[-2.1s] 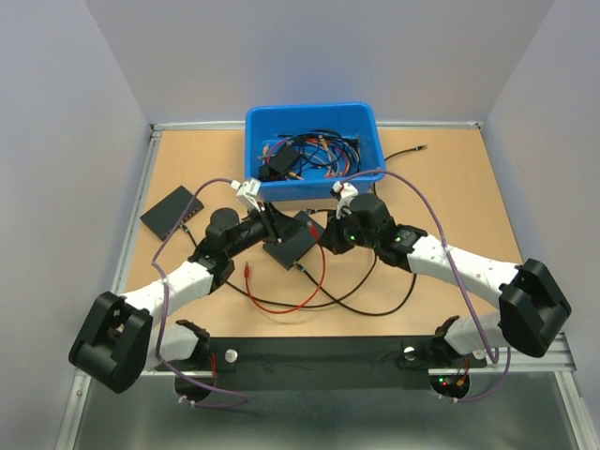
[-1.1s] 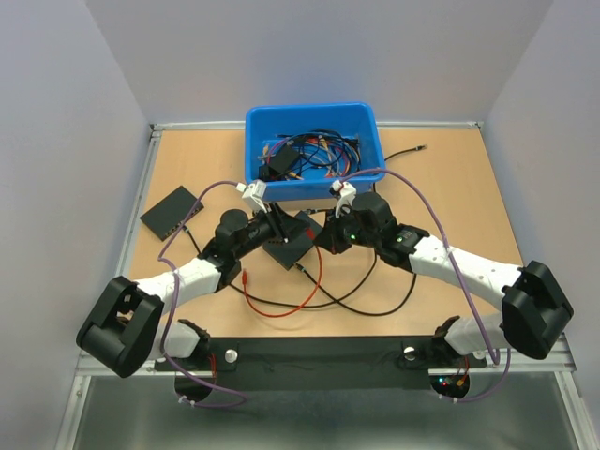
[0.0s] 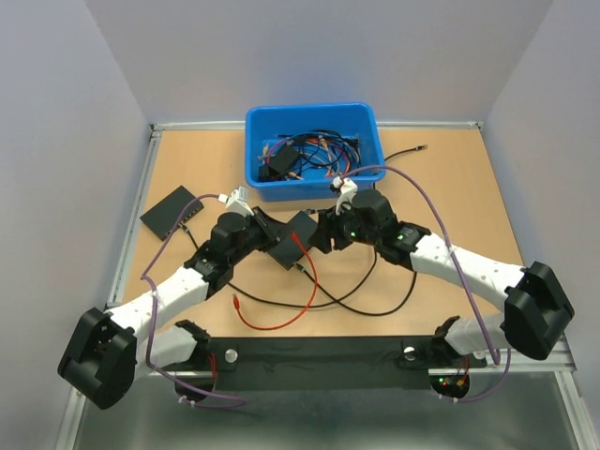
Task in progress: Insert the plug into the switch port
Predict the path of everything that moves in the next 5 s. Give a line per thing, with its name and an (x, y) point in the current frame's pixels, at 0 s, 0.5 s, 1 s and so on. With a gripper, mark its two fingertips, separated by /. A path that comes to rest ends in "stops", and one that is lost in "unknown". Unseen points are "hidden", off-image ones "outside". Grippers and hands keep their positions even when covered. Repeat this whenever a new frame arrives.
red network cable: (282, 293) (284, 294) (285, 294) (285, 294) (285, 294) (286, 294) (286, 294) (286, 294) (286, 292) (294, 295) (305, 304)
robot's left gripper: (291, 227)/(292, 226) (290, 229)/(291, 229) (292, 231)/(293, 230) (292, 231)/(293, 230) (293, 232)/(294, 231) (293, 232)/(294, 231) (293, 231)/(294, 231) (292, 230)/(293, 229) (292, 229)/(293, 228) (291, 233)/(297, 229) (266, 227)/(276, 221)
robot's right gripper: (307, 242)/(320, 235) (294, 243)/(303, 237) (294, 246)/(301, 241) (295, 246)/(300, 242) (293, 243)/(299, 239) (292, 241)/(298, 237) (292, 241)/(298, 237) (293, 243)/(298, 240) (295, 242)/(297, 241) (305, 248)/(307, 246) (323, 266)/(325, 265)

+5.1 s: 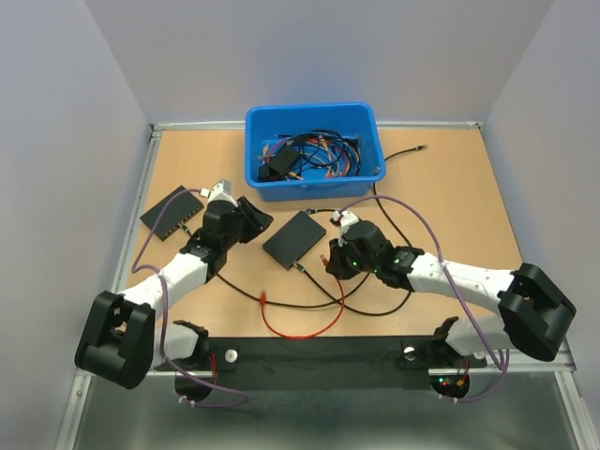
red network cable: (307, 307) (304, 303) (300, 299) (296, 296) (292, 294) (292, 292) stops
robot's left gripper: (262, 223)/(272, 217) (272, 223)/(281, 219) (281, 222)/(288, 220) (283, 224)/(290, 222) (285, 224)/(291, 222) (287, 225)/(294, 224) (285, 224)/(292, 223) (277, 207)/(284, 206) (277, 220)/(284, 219) (282, 221)/(289, 220) (283, 221)/(290, 220)
robot's right gripper: (325, 270)/(327, 269) (325, 274)/(327, 273) (318, 270)/(320, 268) (312, 267)/(314, 265) (311, 265)/(313, 264) (310, 263)/(312, 262) stops

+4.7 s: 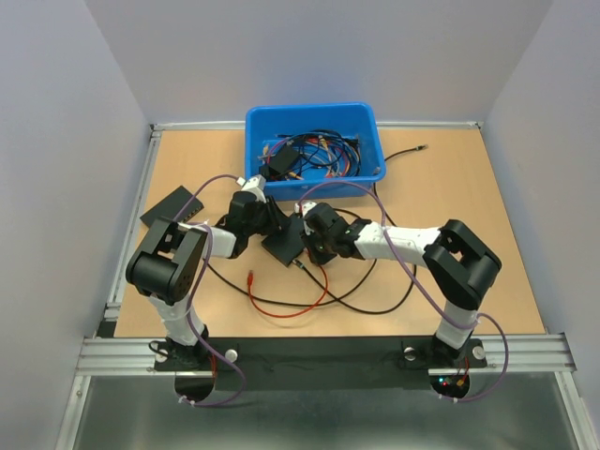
red network cable: (291, 289) (290, 289) (289, 286) (286, 283) (281, 274) (282, 269) (283, 265) (281, 263) (282, 263) (294, 269) (303, 276)
black network switch: (292, 237) (292, 236) (291, 233) (288, 230) (283, 222) (283, 217) (282, 214) (278, 211) (279, 210) (293, 216) (303, 224)
black network cable: (377, 237) (377, 237) (377, 235) (377, 235) (377, 232) (377, 226) (377, 223) (377, 220) (377, 219) (381, 220) (382, 224)
robot's left gripper: (282, 221)/(290, 220) (283, 220)/(291, 219) (285, 218)/(291, 217) (285, 216)/(291, 214) (281, 207)/(287, 206) (278, 203)/(284, 202) (276, 202)/(282, 200) (272, 199)/(278, 197) (272, 198)/(278, 197) (284, 204)/(290, 202) (294, 210)/(300, 209)
robot's right gripper: (311, 259)/(314, 257) (311, 259)/(313, 257) (309, 256)/(311, 255) (308, 253)/(310, 251) (302, 243)/(304, 241) (304, 234)/(306, 233) (302, 232)/(304, 230) (297, 228)/(299, 226) (298, 226)/(300, 224) (304, 228)/(311, 225) (305, 222)/(318, 216)

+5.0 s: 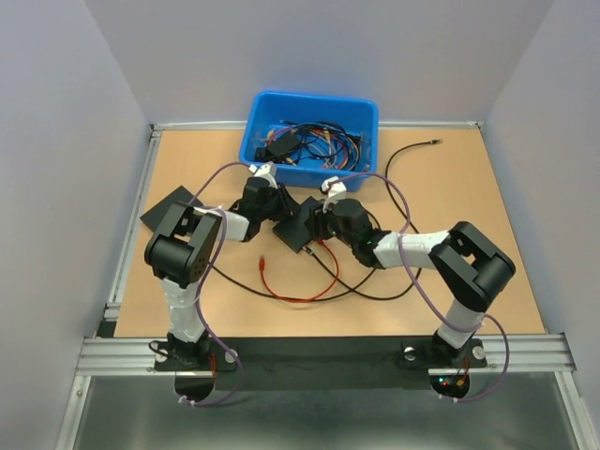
red network cable: (303, 276) (304, 277) (304, 277) (305, 280) (306, 286) (305, 286) (305, 286) (305, 285) (304, 284) (299, 276) (274, 269)
black network switch: (303, 224) (305, 226) (306, 227) (304, 230) (296, 237) (293, 238) (292, 238) (290, 237) (288, 236) (272, 233) (241, 230)
black network cable: (382, 224) (382, 224) (382, 224) (382, 224) (381, 226) (380, 226) (380, 226) (380, 226) (379, 225) (373, 214) (356, 204)
robot's left gripper: (294, 210)/(300, 209) (296, 212)/(302, 211) (295, 214)/(304, 211) (292, 218)/(302, 215) (277, 225)/(287, 221) (253, 223)/(263, 219) (245, 238)/(254, 233) (247, 232)/(256, 228) (246, 233)/(255, 229) (236, 223)/(246, 219) (231, 220)/(242, 215)
robot's right gripper: (305, 221)/(318, 216) (314, 221)/(327, 216) (331, 235)/(344, 232) (338, 252)/(351, 250) (335, 256)/(350, 254) (333, 260)/(350, 257) (310, 240)/(328, 237) (295, 240)/(313, 240) (291, 238)/(308, 237) (273, 231)/(289, 231) (240, 226)/(254, 226)

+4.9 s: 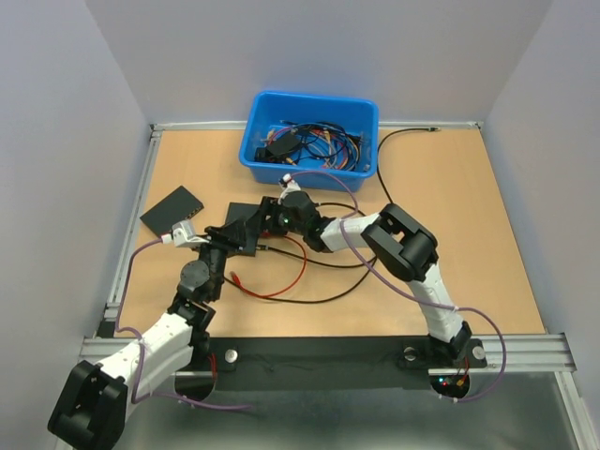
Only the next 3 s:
red network cable: (276, 269) (267, 270) (262, 271) stops
robot's left gripper: (231, 220)/(242, 215) (230, 220)/(241, 215) (219, 223)/(231, 215) (199, 227)/(212, 217) (191, 229)/(205, 219) (187, 232)/(201, 222) (187, 232)/(200, 222)
robot's right gripper: (245, 226)/(259, 227) (244, 232)/(259, 231) (268, 228)/(287, 220) (301, 276)/(317, 261) (316, 285)/(331, 271) (325, 293)/(342, 281) (325, 291)/(343, 281)

